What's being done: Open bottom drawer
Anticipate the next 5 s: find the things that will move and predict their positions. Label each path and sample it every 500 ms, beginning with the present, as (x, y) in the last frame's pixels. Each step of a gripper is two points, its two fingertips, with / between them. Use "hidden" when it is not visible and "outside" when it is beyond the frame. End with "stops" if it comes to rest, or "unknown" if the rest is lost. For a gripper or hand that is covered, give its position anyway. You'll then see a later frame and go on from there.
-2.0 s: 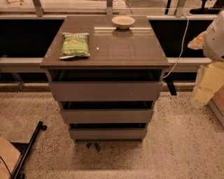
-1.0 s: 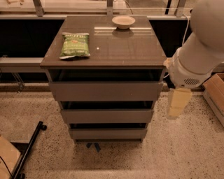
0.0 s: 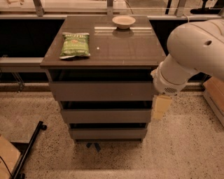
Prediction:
robot gripper with yellow fingers: (156, 120)/(152, 73) (140, 127)/(139, 84) (124, 134)/(127, 95) (113, 140)/(119, 103) (111, 143)/(117, 108) (110, 145)/(117, 113) (112, 146)/(119, 116) (112, 147)/(119, 120) (111, 150)/(120, 124) (112, 152)/(121, 127) (112, 151)/(121, 127)

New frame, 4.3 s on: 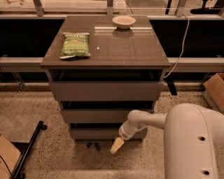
gray bottom drawer: (108, 132) (108, 132) (108, 132) (108, 132) (108, 132) (108, 132) (108, 132) (108, 132) (107, 134) stops
robot gripper with yellow fingers: (112, 152)/(121, 127) (112, 151)/(121, 127) (113, 150)/(121, 127) (111, 151)/(121, 127) (111, 147)/(120, 127) (111, 146)/(120, 126) (110, 145)/(120, 126) (111, 143)/(119, 128) (114, 141)/(117, 133) (115, 141)/(116, 135) (114, 141)/(116, 135)

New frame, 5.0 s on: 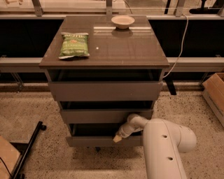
gray bottom drawer: (107, 136) (107, 138) (107, 139) (107, 140) (107, 141) (107, 141) (107, 142) (107, 143) (107, 145) (107, 148) (107, 150)
robot gripper with yellow fingers: (114, 141)/(116, 135) (114, 144)/(116, 138) (115, 145)/(116, 140) (115, 146)/(116, 141) (114, 146)/(115, 143) (113, 149)/(116, 144) (112, 152)/(116, 144) (113, 162)/(121, 148) (116, 164)/(122, 153) (118, 167)/(123, 158) (120, 170)/(124, 162)

